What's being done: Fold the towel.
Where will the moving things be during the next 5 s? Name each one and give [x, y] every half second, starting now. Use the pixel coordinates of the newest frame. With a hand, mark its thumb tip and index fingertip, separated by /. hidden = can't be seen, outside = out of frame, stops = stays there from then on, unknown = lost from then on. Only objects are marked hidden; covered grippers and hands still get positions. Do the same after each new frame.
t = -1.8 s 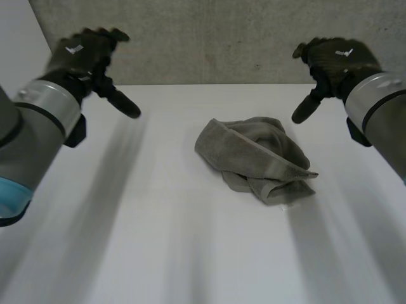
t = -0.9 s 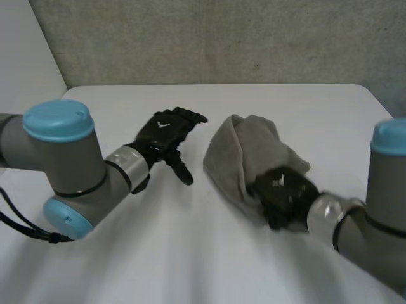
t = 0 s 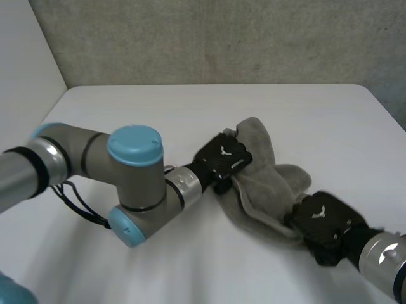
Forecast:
gray towel: [265, 185] [225, 177] [228, 202] [229, 208] [228, 203] [220, 170] [216, 147] [223, 156] [227, 161] [229, 160] [230, 159]
left robot hand: [226, 188]/[249, 161] [181, 171]/[184, 144] [167, 203]/[174, 148] [157, 219]/[164, 177] [149, 219]/[154, 196] [140, 173]/[142, 155] [133, 144]/[131, 130] [132, 182]/[134, 164] [152, 201]/[155, 175] [148, 195]/[150, 169] [145, 190]/[146, 163]
right robot hand: [302, 237]/[287, 220] [300, 161]/[289, 137] [310, 187]/[297, 164] [310, 193]/[298, 171] [306, 189]/[293, 167] [292, 160]/[279, 140] [284, 144]/[272, 125] [305, 171]/[293, 150] [324, 172]/[318, 157] [326, 171]/[321, 157] [327, 170]/[324, 157]

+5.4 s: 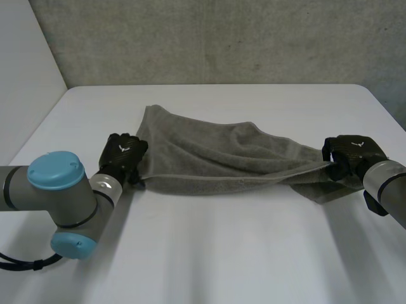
gray towel: [232, 158] [230, 157] [244, 173] [206, 47] [213, 90] [219, 132] [225, 174] [220, 167] [214, 160] [211, 153] [211, 151]
left robot hand: [142, 186]/[143, 158] [129, 178]/[133, 158] [128, 136]/[125, 126] [110, 14]/[115, 3] [113, 64]/[115, 53] [116, 113]/[116, 103] [119, 163]/[117, 153] [110, 165]/[109, 154] [102, 168]/[101, 156] [100, 169]/[99, 157] [106, 178]/[108, 162]
right robot hand: [329, 170]/[326, 158] [329, 165]/[325, 153] [352, 153]/[338, 139] outside outside outside [330, 175]/[313, 160] [320, 185]/[304, 168] [310, 194]/[294, 175] [308, 194]/[295, 173] [316, 182]/[307, 162]

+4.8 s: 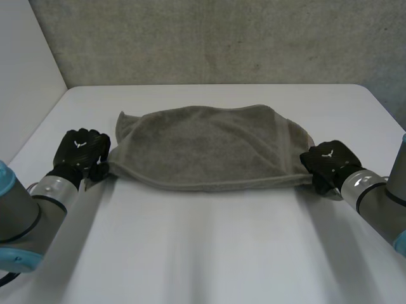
gray towel: [211, 150] [213, 151] [213, 148] [230, 176] [240, 172] [214, 80] [219, 155] [235, 165] [230, 168] stops
left robot hand: [106, 168]/[104, 159] [107, 191]/[113, 166] [106, 175]/[106, 163] [103, 172]/[100, 161] [119, 151]/[121, 141] outside [107, 161]/[106, 151] [97, 133]/[94, 122] [124, 138]/[125, 130] [134, 156]/[139, 109] [115, 170]/[114, 115]
right robot hand: [315, 184]/[304, 163] [318, 178]/[311, 161] [323, 167]/[318, 152] [371, 177]/[350, 157] [348, 137]/[332, 120] outside [327, 171]/[312, 154] [367, 167]/[352, 152] [324, 143]/[312, 127] [324, 151]/[311, 111] [334, 205]/[320, 157]

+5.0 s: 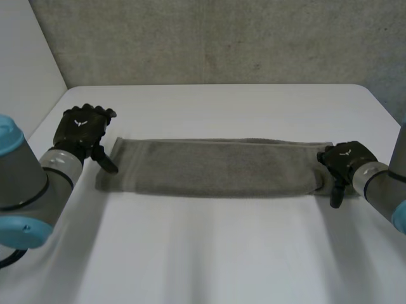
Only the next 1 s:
right robot hand: [334, 205]/[320, 157] [265, 193]/[255, 157] [195, 182]/[191, 157]

